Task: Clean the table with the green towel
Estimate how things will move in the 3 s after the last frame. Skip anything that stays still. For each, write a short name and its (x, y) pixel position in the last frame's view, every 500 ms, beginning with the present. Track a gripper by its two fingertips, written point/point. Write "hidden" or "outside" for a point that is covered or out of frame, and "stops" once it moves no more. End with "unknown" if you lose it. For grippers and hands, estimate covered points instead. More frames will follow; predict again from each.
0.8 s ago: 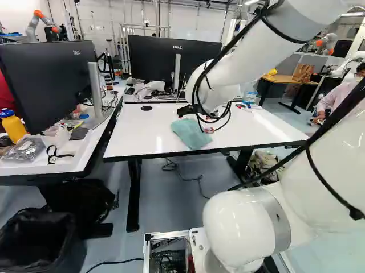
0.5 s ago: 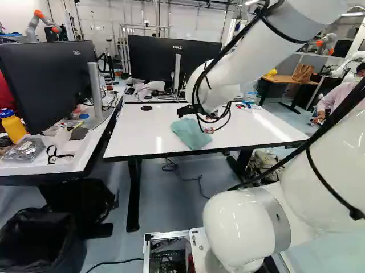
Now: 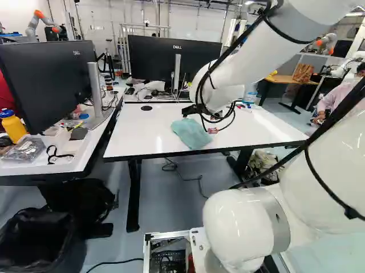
robot's right gripper: (186, 117)/(210, 119) (190, 117)/(213, 119) (190, 117)/(213, 120) (189, 118)/(213, 120) (189, 120)/(213, 122) (188, 123)/(212, 123) (188, 124)/(212, 124)

